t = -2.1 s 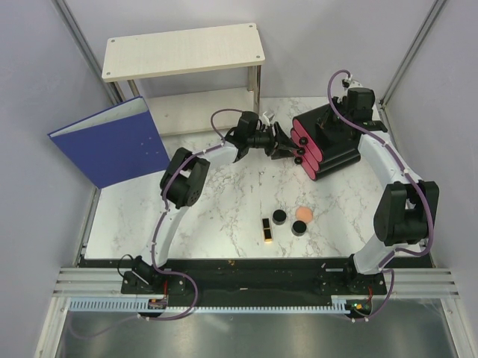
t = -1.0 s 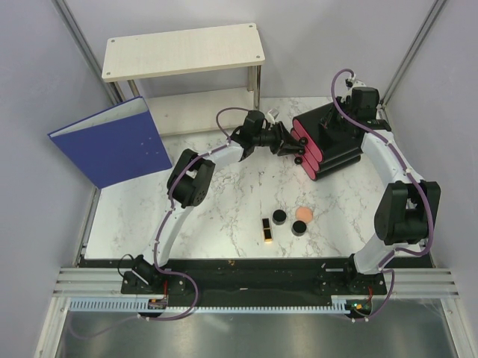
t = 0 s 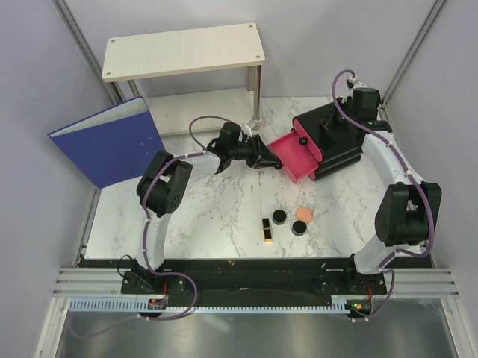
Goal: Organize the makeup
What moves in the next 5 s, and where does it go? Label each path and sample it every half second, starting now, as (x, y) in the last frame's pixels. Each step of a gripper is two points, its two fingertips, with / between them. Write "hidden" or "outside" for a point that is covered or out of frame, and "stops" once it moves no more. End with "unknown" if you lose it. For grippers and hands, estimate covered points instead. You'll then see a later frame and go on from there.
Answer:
robot's left gripper: (276, 165)/(280, 162) (273, 167)/(277, 164) (268, 174)/(275, 170) (257, 177)/(266, 176) (260, 204)/(271, 212) (270, 206)/(280, 219) (275, 210)/(285, 224) (276, 217)/(285, 232) (282, 214)/(289, 224) (274, 214)/(281, 225) (283, 175)/(292, 184)

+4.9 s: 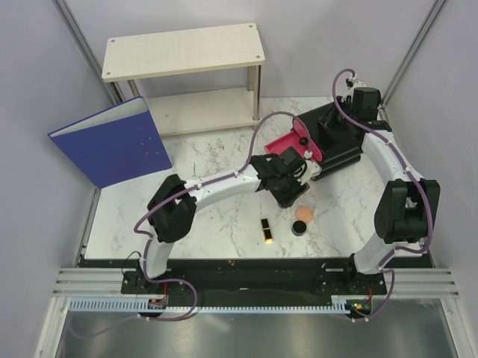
small round black jar: hidden (282, 146) (286, 149) (288, 148) (282, 151) (276, 155) (276, 155) (276, 155) (276, 155) hidden hidden
robot's left gripper: (282, 195)/(290, 205) (278, 144)/(288, 149) (284, 148)/(295, 152) (285, 144)/(296, 148) (281, 138)/(296, 144) (282, 141)/(295, 148) (299, 207)/(307, 225) (293, 219)/(300, 237) (296, 222)/(301, 234) (293, 200)/(299, 212) (289, 140)/(299, 148)

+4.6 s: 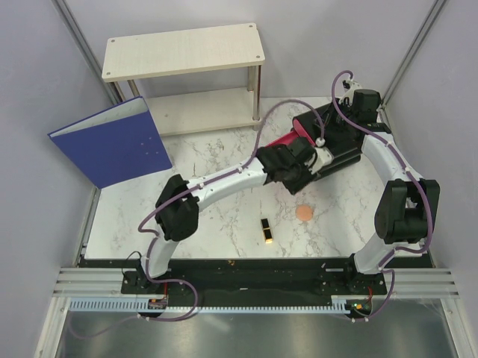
robot's left gripper: (292, 179)/(300, 190) (293, 146)/(302, 154) (293, 160)/(303, 167) (288, 160)/(301, 169) (285, 154)/(298, 163) (302, 201)/(309, 214) (298, 212)/(305, 226) (300, 211)/(307, 224) (304, 213)/(306, 215) (301, 215)/(301, 215) (302, 191)/(302, 191)

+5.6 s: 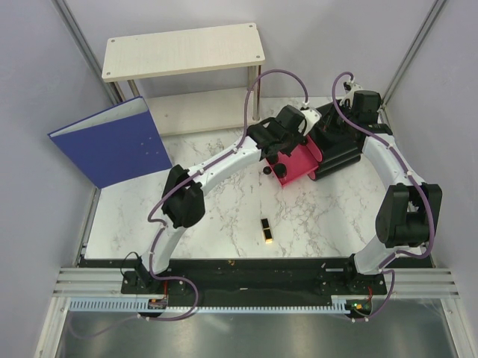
pink drawer with black knob: (295, 157) (295, 157) (295, 157) (295, 157) (295, 157) (301, 154) (311, 149) (322, 144) stops
small round black jar: (280, 170) (280, 170) (280, 170) (280, 170) (280, 170) (286, 166) (296, 160) (305, 154) hidden hidden hidden
robot's left gripper: (291, 146)/(291, 146) (282, 147)/(298, 161) (266, 148)/(284, 165) (251, 175)/(263, 194) (263, 168)/(274, 185) (264, 170)/(268, 176) (274, 162)/(279, 167) (292, 155)/(297, 159) (298, 154)/(304, 157) (289, 154)/(308, 164) (271, 157)/(287, 158)

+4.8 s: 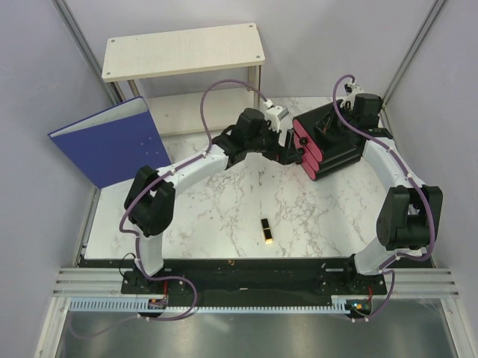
pink drawer with black knob: (323, 151) (323, 151) (323, 151) (323, 151) (323, 151) (323, 151) (323, 151) (323, 151) (312, 155) (298, 161) (296, 162)
robot's left gripper: (282, 151)/(300, 159) (273, 162)/(285, 156) (289, 153)/(290, 152) (298, 139)/(298, 139) (287, 158)/(290, 152) (288, 165)/(294, 154) (296, 166)/(300, 158) (299, 165)/(302, 159) (289, 169)/(291, 163) (269, 177)/(272, 171) (261, 178)/(271, 169)

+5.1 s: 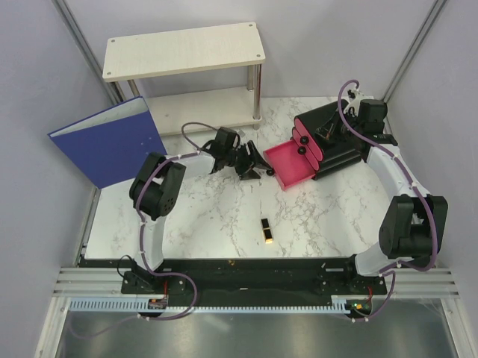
pink drawer with black knob: (296, 162) (296, 162) (296, 162) (296, 162) (296, 162) (296, 162) (296, 162) (296, 162) (296, 162) (285, 168) (285, 168)
black and gold lipstick: (267, 230) (267, 230) (267, 230) (267, 230) (258, 234) (267, 200) (275, 167) (281, 163) (286, 168) (276, 175) (276, 175)
robot's left gripper: (260, 177)/(270, 169) (250, 181)/(266, 180) (252, 215)/(270, 221) (257, 222)/(270, 227) (262, 226)/(263, 226) (273, 198)/(275, 199) (273, 156)/(275, 156) (281, 153)/(284, 152) (280, 153)/(290, 150) (262, 169)/(273, 167) (261, 162)/(263, 162)

